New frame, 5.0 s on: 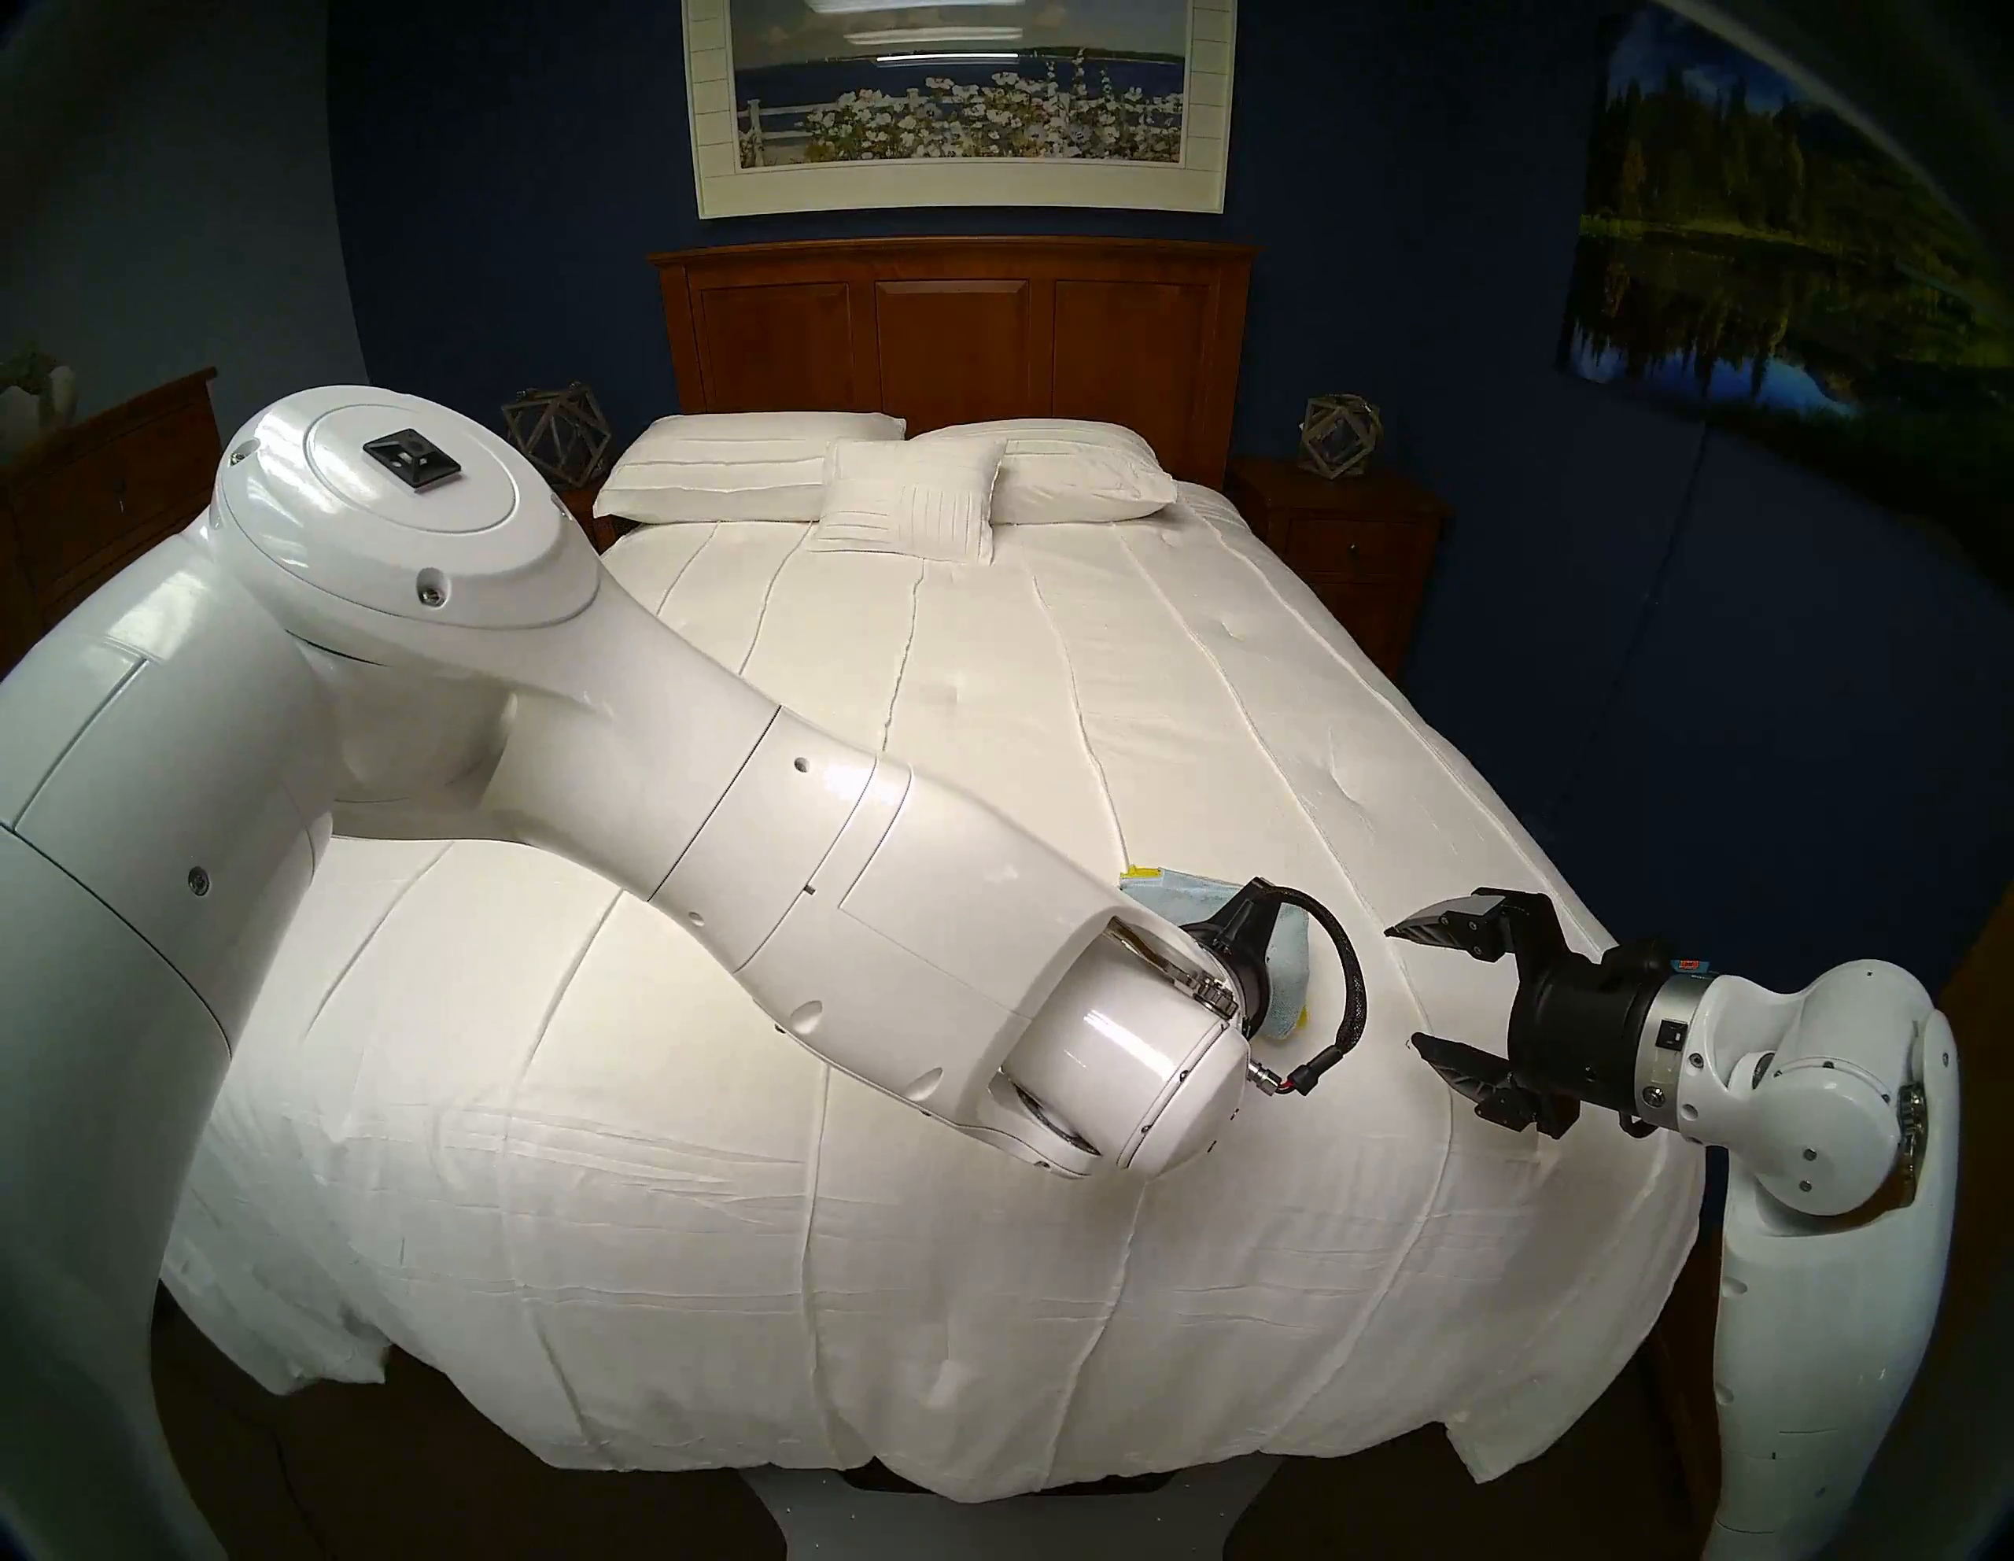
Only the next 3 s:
robot's left gripper: (1236, 970)/(1242, 961) (1233, 1001)/(1246, 982) (1229, 1032)/(1266, 974) (1235, 1060)/(1283, 979) (1210, 1091)/(1267, 986) (1127, 1079)/(1181, 972) (1066, 1062)/(1120, 960)
robot's right gripper: (1410, 1035)/(1387, 931) (1404, 1035)/(1382, 932) (1403, 1034)/(1381, 931) (1404, 1033)/(1382, 930) (1386, 1036)/(1362, 933) (1350, 1039)/(1321, 935) (1307, 1074)/(1271, 967)

